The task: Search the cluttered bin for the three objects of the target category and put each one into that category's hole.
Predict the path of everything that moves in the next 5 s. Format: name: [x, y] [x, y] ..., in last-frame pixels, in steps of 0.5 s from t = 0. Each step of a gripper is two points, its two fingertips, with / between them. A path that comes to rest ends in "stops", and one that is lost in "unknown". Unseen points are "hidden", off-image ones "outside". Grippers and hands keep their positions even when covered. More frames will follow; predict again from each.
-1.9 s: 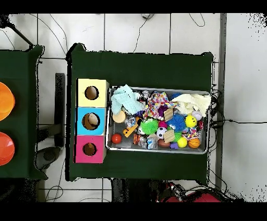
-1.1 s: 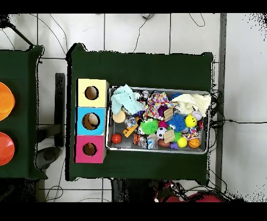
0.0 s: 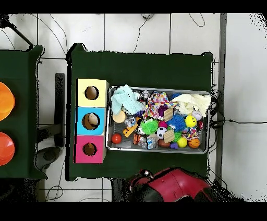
gripper: [135, 179]/[141, 172] [134, 174]/[141, 167] [133, 168]/[139, 162] [132, 161]/[138, 155] [128, 149]/[135, 143] [122, 135]/[129, 129] [124, 129]/[131, 123] [134, 129]/[141, 124] [138, 129]/[145, 125] [132, 130]/[139, 125] [132, 132]/[138, 127]

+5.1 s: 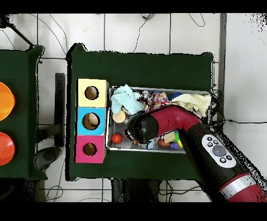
gripper: [132, 132]/[138, 127] [136, 132]/[143, 127] [137, 132]/[143, 127] [132, 130]/[138, 125] [127, 131]/[133, 126] [127, 135]/[132, 129] [129, 140]/[134, 135] [130, 141]/[136, 136] [129, 141]/[135, 136] [126, 141]/[132, 135] [124, 140]/[130, 134]

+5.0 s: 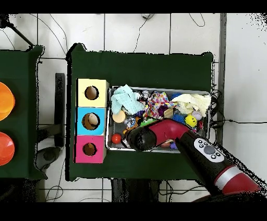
gripper: [124, 140]/[130, 134] [125, 140]/[131, 135] [130, 139]/[136, 134] [131, 139]/[137, 134] [130, 140]/[135, 134] [131, 139]/[137, 134] [136, 138]/[141, 134] [135, 138]/[141, 133] [132, 137]/[138, 132] [130, 139]/[135, 134] [127, 142]/[133, 137]

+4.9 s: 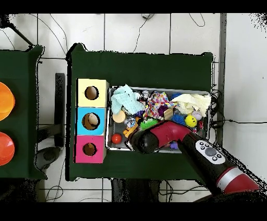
gripper: [128, 142]/[133, 136] [127, 142]/[132, 137] [130, 141]/[135, 136] [132, 139]/[137, 134] [132, 139]/[138, 134] [132, 139]/[137, 134] [132, 139]/[137, 134] [132, 139]/[137, 134] [135, 136]/[135, 136] stops

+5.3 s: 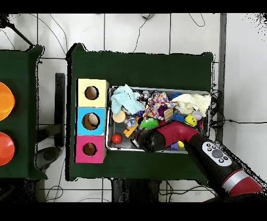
gripper: [136, 136]/[136, 136] [138, 134]/[138, 134] [145, 132]/[145, 132] [147, 132]/[150, 129] [145, 133]/[151, 128] [144, 133]/[150, 128] [140, 132]/[145, 126] [138, 132]/[143, 127] stops

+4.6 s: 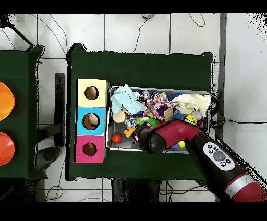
gripper: [136, 131]/[141, 125] [138, 132]/[143, 126] [135, 132]/[140, 126] [132, 133]/[137, 127] [135, 134]/[140, 129] [141, 140]/[146, 134] [139, 142]/[144, 136] [137, 143]/[142, 137] [140, 143]/[144, 137] [139, 143]/[144, 137] [137, 143]/[141, 137]

